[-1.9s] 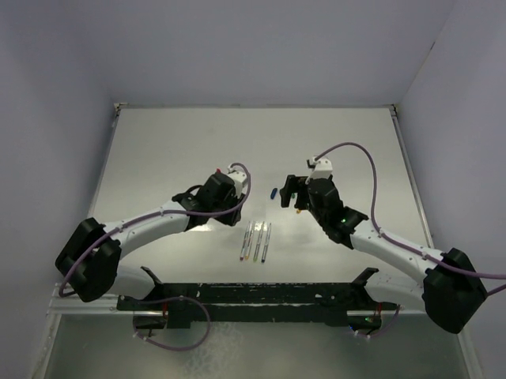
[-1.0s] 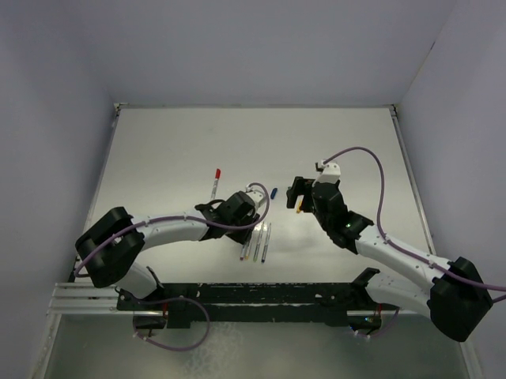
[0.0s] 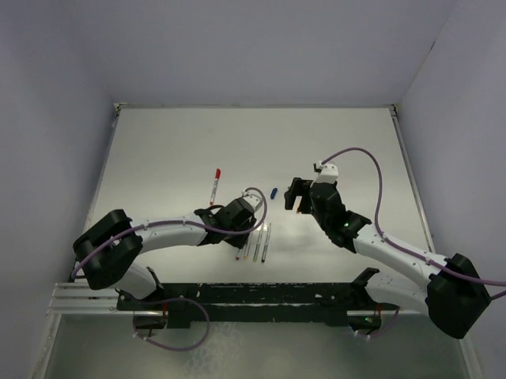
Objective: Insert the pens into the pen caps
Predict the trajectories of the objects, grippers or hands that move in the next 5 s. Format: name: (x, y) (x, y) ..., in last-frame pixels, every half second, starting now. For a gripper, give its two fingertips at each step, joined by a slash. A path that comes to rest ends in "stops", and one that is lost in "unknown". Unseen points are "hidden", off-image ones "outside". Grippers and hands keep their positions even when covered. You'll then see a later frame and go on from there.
robot's left gripper: (239, 238)/(246, 242) (236, 242)/(243, 245) (233, 241)/(239, 244) (236, 241)/(240, 243) (240, 243)/(240, 243) (239, 243)/(239, 243) (233, 237)/(233, 237) (233, 223)/(233, 223) stops
robot's right gripper: (286, 193)/(310, 194) (286, 193)/(310, 194) (285, 194)/(309, 195) (286, 196)/(310, 197) (288, 196)/(312, 198) (297, 193)/(322, 197) (310, 178)/(335, 184) (311, 183)/(323, 185) (304, 181)/(317, 185) (298, 185)/(310, 188) (297, 188)/(309, 190)

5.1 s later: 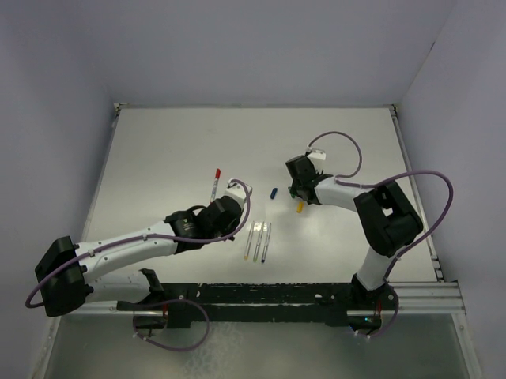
white pen with purple end: hidden hidden hidden hidden (254, 204) (261, 203) (268, 202) stops
purple pen cap: hidden hidden hidden hidden (296, 155) (285, 161) (274, 168) stops
robot's left gripper: (234, 223)/(234, 223) (235, 223)/(235, 223) (235, 222)/(235, 222) (239, 213)/(239, 213) (254, 207)/(254, 207) (263, 214)/(263, 214) (269, 206)/(269, 206) stops
robot's right gripper: (298, 189)/(309, 191) (303, 190)/(304, 190) (300, 186)/(301, 186) (302, 155)/(303, 155) (297, 152)/(297, 152) (283, 156)/(284, 156) (274, 166)/(274, 165) stops

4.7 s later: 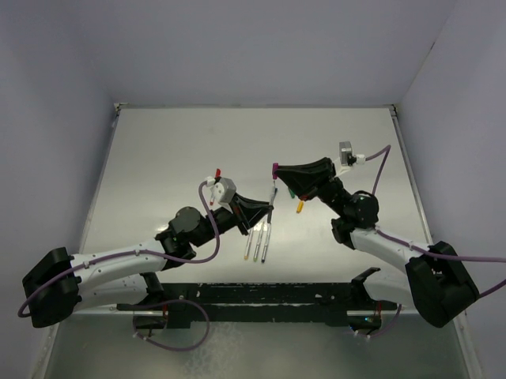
white pen with purple end: (271, 201) (271, 201) (271, 201) (271, 200) (268, 200) (266, 202) (263, 201) (265, 192) (249, 199) hidden (226, 193)
purple pen cap: (275, 171) (274, 172) (274, 173) (272, 175) (268, 180) (263, 183) (263, 183) (263, 175) (250, 180) hidden (232, 178)
robot's left gripper: (272, 205)/(272, 205) (272, 204)/(272, 204) (272, 204)/(272, 204) (272, 204)/(272, 204) (270, 201)/(270, 201) (267, 202)/(267, 202) (263, 201)/(263, 201) (266, 195)/(266, 195) (252, 200)/(252, 200) (227, 192)/(227, 192) (226, 191)/(226, 191)
robot's right gripper: (276, 168)/(276, 167) (276, 169)/(276, 169) (276, 170)/(276, 170) (275, 171)/(275, 170) (269, 177)/(269, 176) (262, 183)/(262, 182) (262, 185)/(262, 185) (262, 182)/(262, 178) (261, 176)/(264, 166) (280, 170)/(291, 167) (284, 179)/(296, 178)

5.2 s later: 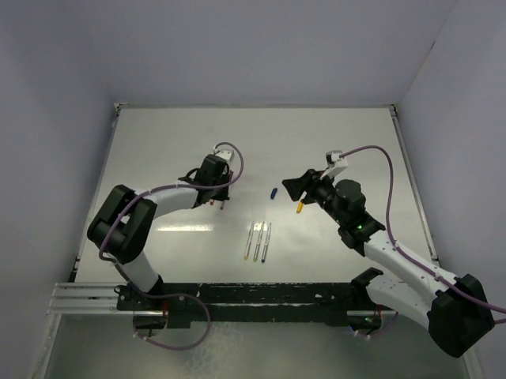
robot's left gripper: (226, 193)/(226, 193) (226, 192)/(231, 193) (225, 183)/(235, 185) (229, 190)/(238, 193) (237, 223)/(246, 228) (240, 234)/(250, 240) (242, 234)/(252, 241) (240, 236)/(249, 243) (241, 239)/(245, 241) (245, 239)/(245, 239) (246, 239)/(246, 239)
robot's right gripper: (284, 180)/(296, 179) (283, 183)/(295, 181) (285, 186)/(297, 184) (292, 187)/(308, 188) (303, 186)/(316, 189) (303, 185)/(317, 188) (302, 184)/(315, 187) (301, 184)/(314, 187) (301, 184)/(313, 187) (301, 185)/(312, 188) (302, 192)/(315, 195)

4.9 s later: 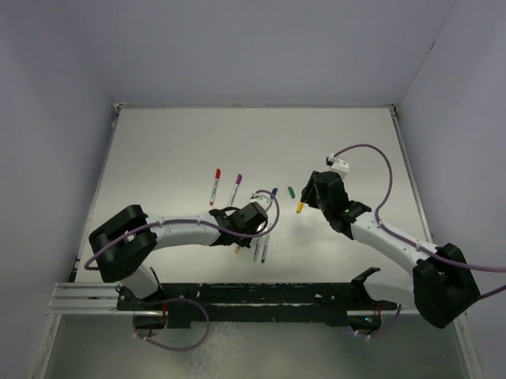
white pen with yellow end: (247, 237) (243, 236) (241, 226) (240, 226) (239, 226) (239, 226) hidden (259, 212) (271, 207) (273, 202) (274, 203)
yellow pen cap: (300, 207) (300, 207) (300, 207) (300, 207) (300, 207) (300, 207) hidden (297, 171) (292, 167) (286, 171) (283, 175)
robot's left gripper: (246, 239)/(246, 239) (242, 238)/(242, 238) (240, 226)/(240, 226) (238, 226)/(238, 226) (238, 226)/(238, 226) (237, 227)/(237, 227) (239, 224)/(239, 224) (259, 214)/(259, 214) (271, 210)/(271, 210) (274, 205)/(274, 205) (275, 206)/(275, 206)
robot's right gripper: (304, 190)/(314, 193) (300, 198)/(312, 200) (300, 202)/(310, 203) (298, 202)/(308, 203) (297, 204)/(306, 205) (299, 203)/(300, 203) (297, 190)/(298, 190) (298, 167)/(298, 167) (293, 162)/(294, 161) (287, 167)/(288, 166) (285, 170)/(286, 169)

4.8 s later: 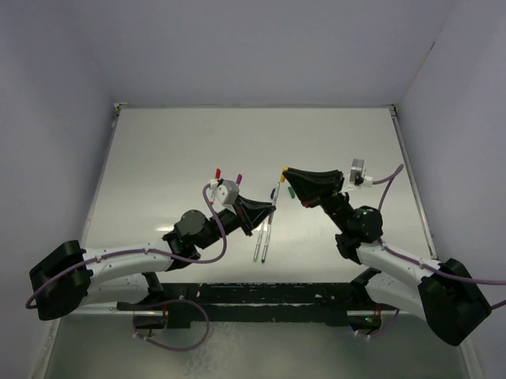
white pen with yellow end: (274, 203) (274, 204) (274, 203) (274, 202) (271, 202) (268, 200) (266, 197) (263, 197) (260, 197) (251, 204) (250, 200)
yellow pen cap: (284, 174) (282, 176) (281, 176) (280, 178) (274, 181) (271, 179) (270, 178) (266, 179) (264, 179) (257, 186) (255, 184)
robot's left gripper: (275, 206)/(275, 206) (275, 207)/(275, 207) (275, 207)/(275, 207) (275, 205)/(275, 205) (271, 203)/(271, 203) (270, 201)/(270, 201) (267, 196)/(267, 196) (264, 196)/(264, 196) (261, 197)/(261, 197) (251, 203)/(251, 203) (252, 199)/(252, 199)
robot's right gripper: (286, 169)/(286, 169) (284, 171)/(284, 170) (283, 171)/(283, 170) (282, 172)/(282, 172) (275, 177)/(275, 177) (271, 176)/(271, 176) (270, 176)/(270, 176) (264, 177)/(264, 177) (266, 177)/(273, 172) (285, 168)/(297, 163) (288, 174)/(301, 170)

